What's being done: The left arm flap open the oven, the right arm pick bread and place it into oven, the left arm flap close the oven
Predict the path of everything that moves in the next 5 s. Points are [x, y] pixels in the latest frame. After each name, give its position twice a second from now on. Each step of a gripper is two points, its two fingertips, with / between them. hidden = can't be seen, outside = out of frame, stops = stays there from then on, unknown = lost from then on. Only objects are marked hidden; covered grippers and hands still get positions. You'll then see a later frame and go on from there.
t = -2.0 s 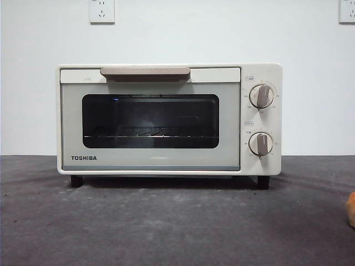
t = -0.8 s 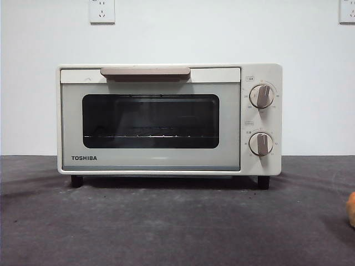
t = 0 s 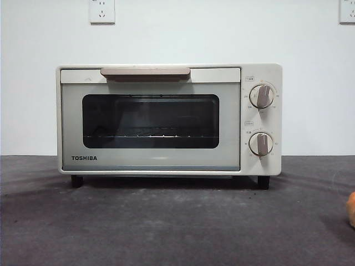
golden bread roll: [352, 209] [352, 209] [352, 209] [352, 209] [352, 209] [352, 209] [350, 189] [347, 9] hidden hidden hidden
left gripper: outside outside outside outside outside outside outside [90, 12]/[94, 8] [136, 53]/[141, 48] [135, 69]/[140, 66] [125, 75]/[130, 71]
right gripper: outside outside outside outside [346, 118]/[354, 118] [348, 209]/[354, 209] [354, 191]/[354, 194] outside outside outside outside

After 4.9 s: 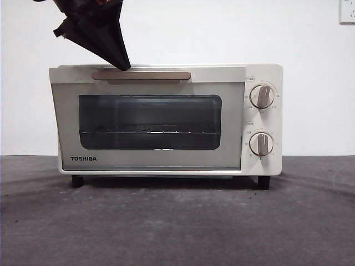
golden bread roll: hidden hidden hidden hidden [248, 41] [174, 100] [176, 114] [180, 121] [179, 126] stops
oven door with glass window: [149, 119] [144, 129] [141, 157] [141, 185] stops
left gripper: [124, 71]/[130, 68] [126, 107]/[132, 103] [120, 138]/[127, 133] [112, 137]/[119, 133] outside outside outside outside outside outside outside
right gripper: outside outside outside outside outside [169, 81]/[192, 96] [169, 100]/[192, 114] [167, 105]/[197, 123] [160, 103]/[199, 125] [152, 60]/[199, 91] [170, 16]/[223, 53]

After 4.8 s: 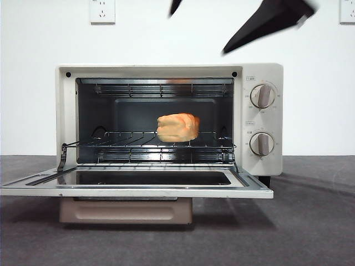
golden bread roll: [178, 127] [178, 127] [178, 127] [178, 127] [178, 127] [178, 127] [179, 127] [181, 122] [181, 120] [180, 123] [180, 123]
oven door with glass window: [141, 185] [141, 185] [141, 185] [141, 185] [141, 185] [141, 184] [141, 180] [142, 160] [147, 133] [152, 119] [152, 119]
left gripper: outside outside [35, 76]/[41, 73] outside outside outside outside [13, 195]/[18, 191] [43, 148]/[47, 144] [70, 95]/[74, 91] outside

